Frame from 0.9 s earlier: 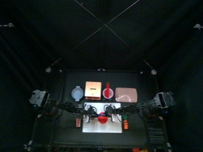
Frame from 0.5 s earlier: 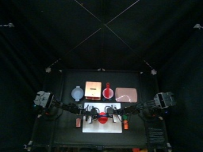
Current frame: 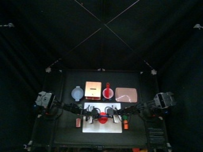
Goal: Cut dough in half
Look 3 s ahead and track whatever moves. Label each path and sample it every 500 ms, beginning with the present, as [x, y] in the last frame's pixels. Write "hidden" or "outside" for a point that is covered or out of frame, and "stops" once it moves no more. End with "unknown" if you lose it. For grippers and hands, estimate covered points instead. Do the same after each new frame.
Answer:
blue cutting tool: [104, 116] [106, 116] [109, 116] [112, 117] [115, 117] [117, 117] [119, 117]
robot's left gripper: [99, 116] [102, 117] [105, 117] [108, 117] [111, 118] [113, 118] [114, 118]
robot's right gripper: [109, 117] [111, 117] [115, 117] [119, 117] [121, 117] [124, 116] [125, 116]

